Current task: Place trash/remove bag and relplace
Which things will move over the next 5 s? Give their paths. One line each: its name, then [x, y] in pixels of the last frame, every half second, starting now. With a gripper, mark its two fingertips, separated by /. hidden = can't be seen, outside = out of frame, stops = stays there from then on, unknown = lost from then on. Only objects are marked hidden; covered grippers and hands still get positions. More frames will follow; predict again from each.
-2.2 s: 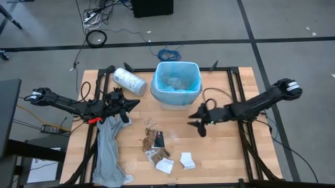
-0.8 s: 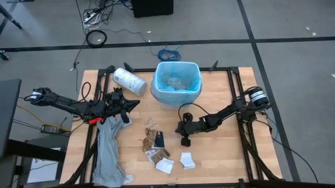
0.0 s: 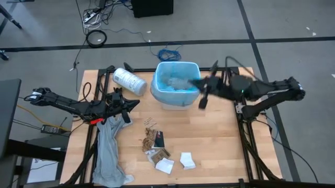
torn white paper with black back: [187, 160] [187, 160] [187, 160] [187, 160] [186, 156] [185, 153] [184, 148] [183, 141] [183, 139] [183, 127] [185, 104]
robot's right gripper: [188, 80]/[188, 80] [183, 79]/[185, 75] [186, 107]/[186, 97] [186, 154]/[185, 146] [188, 172]/[186, 163] [187, 165]/[187, 161] [184, 142]/[184, 141] [181, 146]/[181, 140] [183, 148]/[185, 139] [184, 139]/[184, 139] [182, 94]/[182, 94]

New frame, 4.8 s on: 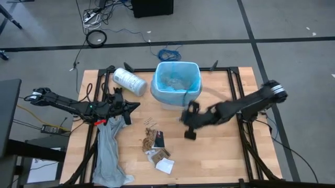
torn white paper with black back: [184, 120] [184, 97] [182, 84] stops
navy and white card: [158, 139] [158, 139] [158, 139] [158, 139] [158, 139] [159, 140] [160, 140] [164, 144] [161, 133] [167, 126] [171, 131]
crumpled brown paper strip: [151, 135] [151, 135] [151, 135] [151, 135] [151, 135] [151, 135] [151, 134] [151, 134] [147, 130] [143, 112] [143, 112]
clear printed wrapper: [151, 124] [151, 124] [151, 124] [151, 124] [150, 124] [150, 124] [150, 123] [150, 123] [149, 122] [145, 113] [145, 113]
robot's right gripper: [180, 120]/[180, 120] [188, 73]/[188, 72] [178, 78]/[182, 69] [171, 128]/[170, 117] [162, 135]/[159, 126] [158, 141]/[156, 132] [158, 139]/[157, 130] [163, 137]/[163, 136] [163, 127]/[163, 127] [163, 102]/[163, 102] [173, 115]/[174, 113]

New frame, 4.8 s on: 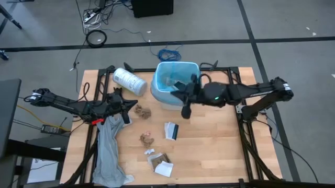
navy and white card: [171, 131] [171, 131] [171, 131] [171, 132] [172, 134] [170, 136] [164, 110] [177, 70] [179, 81] [179, 87] [181, 85]
robot's right gripper: [170, 94]/[170, 94] [171, 133]/[171, 124] [171, 137]/[173, 127] [170, 129]/[171, 119] [170, 131]/[170, 125] [172, 131]/[172, 131] [160, 112]/[160, 112] [179, 68]/[179, 68] [170, 85]/[171, 77] [187, 123]/[188, 116] [166, 128]/[167, 125]

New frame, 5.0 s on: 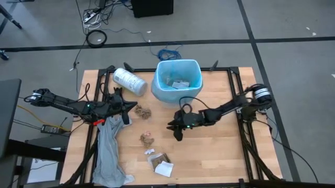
crumpled brown paper strip: [143, 112] [143, 112] [143, 112] [143, 115] [147, 111] [157, 97] [168, 83] [172, 77] stops
robot's left gripper: [137, 103]/[138, 103] [137, 103]/[137, 103] [137, 103]/[137, 103] [137, 103]/[137, 104] [137, 104]/[137, 104] [137, 103]/[137, 103] [139, 106]/[139, 107] [144, 115]/[145, 118] [150, 112]/[151, 115] [138, 101]/[138, 104] [131, 98]/[131, 102]
robot's right gripper: [166, 128]/[167, 125] [149, 123]/[151, 115] [145, 117]/[148, 110] [150, 117]/[150, 117] [146, 113]/[146, 113] [173, 68]/[173, 68] [177, 66]/[183, 60] [185, 67]/[192, 58] [183, 110]/[185, 101] [164, 129]/[164, 122] [146, 121]/[147, 115]

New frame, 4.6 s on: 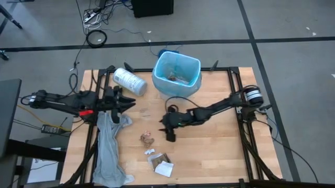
clear printed wrapper: [145, 113] [145, 113] [145, 113] [147, 113] [149, 114] [145, 118] [143, 120] [143, 120] [143, 120] [143, 120] [146, 119]
robot's left gripper: [135, 100]/[135, 104] [131, 98]/[131, 102] stops
robot's right gripper: [158, 129]/[159, 122] [145, 117]/[147, 111] [146, 111]/[148, 105] [150, 114]/[152, 109] [148, 118]/[148, 118] [162, 87]/[162, 87] [153, 119]/[153, 114] [139, 128]/[140, 120] [143, 120]/[146, 113] [147, 122]/[148, 118] [146, 121]/[146, 121]

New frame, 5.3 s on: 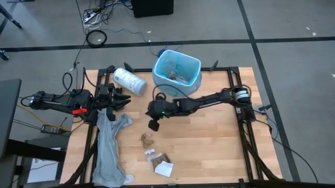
crumpled brown paper wad: [147, 140] [147, 140] [147, 140] [147, 140] [147, 140] [147, 140] [148, 139] [150, 133] [160, 90] [172, 64] [171, 69]
clear printed wrapper: [149, 116] [159, 98] [170, 79] [176, 76] [177, 77] [177, 77] [177, 77] [177, 77] hidden hidden hidden
robot's right gripper: [146, 114]/[146, 114] [165, 83]/[165, 83] [176, 62]/[177, 62] [177, 108]/[177, 101] [166, 135]/[165, 127] [151, 139]/[149, 131] [143, 142]/[142, 135] [148, 131]/[148, 131] [155, 88]/[155, 88] [174, 57]/[175, 56] [172, 64]/[178, 54]

